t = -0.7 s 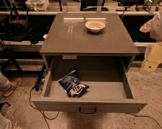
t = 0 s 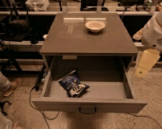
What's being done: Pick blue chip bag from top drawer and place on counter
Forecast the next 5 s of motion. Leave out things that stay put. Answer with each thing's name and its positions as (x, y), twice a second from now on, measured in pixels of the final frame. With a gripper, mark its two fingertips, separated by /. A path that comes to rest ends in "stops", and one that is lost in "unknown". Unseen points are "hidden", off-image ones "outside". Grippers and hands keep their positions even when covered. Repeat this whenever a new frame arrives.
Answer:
blue chip bag: (73, 84) (73, 84) (73, 84) (73, 84) (73, 84) (73, 84) (73, 84) (73, 84) (73, 83) (76, 81) (83, 74)
robot gripper: (138, 76)/(134, 37) (121, 84)/(123, 50) (104, 92)/(112, 63) (95, 90)/(104, 64) (81, 88)/(91, 66) (69, 86)/(80, 68) (65, 86)/(76, 69) (68, 87)/(78, 72) (72, 88)/(79, 76) (77, 84)/(80, 78) (84, 75)/(86, 71)

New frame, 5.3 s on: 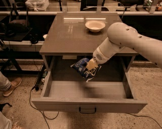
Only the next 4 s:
blue chip bag: (86, 69) (88, 69) (98, 65) (103, 57) (98, 43) (87, 33) (75, 30) (75, 33) (75, 37)
robot gripper: (88, 69)/(90, 65) (90, 69)/(92, 65) (100, 66)/(101, 61) (105, 58)/(106, 53) (100, 44)/(101, 39) (88, 34)/(89, 29) (76, 29)/(77, 25) (71, 29)/(77, 24) (66, 29)/(77, 23)

